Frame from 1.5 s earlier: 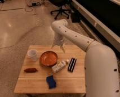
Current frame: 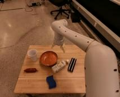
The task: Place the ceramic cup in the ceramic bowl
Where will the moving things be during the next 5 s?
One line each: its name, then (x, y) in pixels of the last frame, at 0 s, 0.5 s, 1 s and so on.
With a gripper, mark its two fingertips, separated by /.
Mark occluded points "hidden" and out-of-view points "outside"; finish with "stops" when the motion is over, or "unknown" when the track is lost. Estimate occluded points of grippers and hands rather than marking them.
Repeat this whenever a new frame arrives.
translucent white cup: (33, 55) (33, 55) (33, 55) (33, 55) (33, 55) (33, 55) (32, 56) (31, 57) (31, 54) (34, 49) (42, 50)
robot's right gripper: (63, 53)/(51, 49) (63, 53)/(51, 49) (60, 52)/(47, 49) (49, 52)/(36, 51) (43, 53)/(30, 53) (41, 55)/(29, 55) (42, 56)/(30, 56) (37, 57)/(32, 57) (32, 53)/(32, 53) (39, 49)/(38, 49) (46, 50)/(45, 50)

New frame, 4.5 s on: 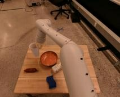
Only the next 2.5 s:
translucent white cup: (34, 49) (42, 50) (46, 55) (47, 54) (48, 54) (49, 54)
robot's right gripper: (39, 49)/(38, 49) (46, 50)/(45, 50) (50, 55)/(47, 54) (55, 54)/(46, 53) (58, 54)/(47, 51) (58, 52)/(46, 50)

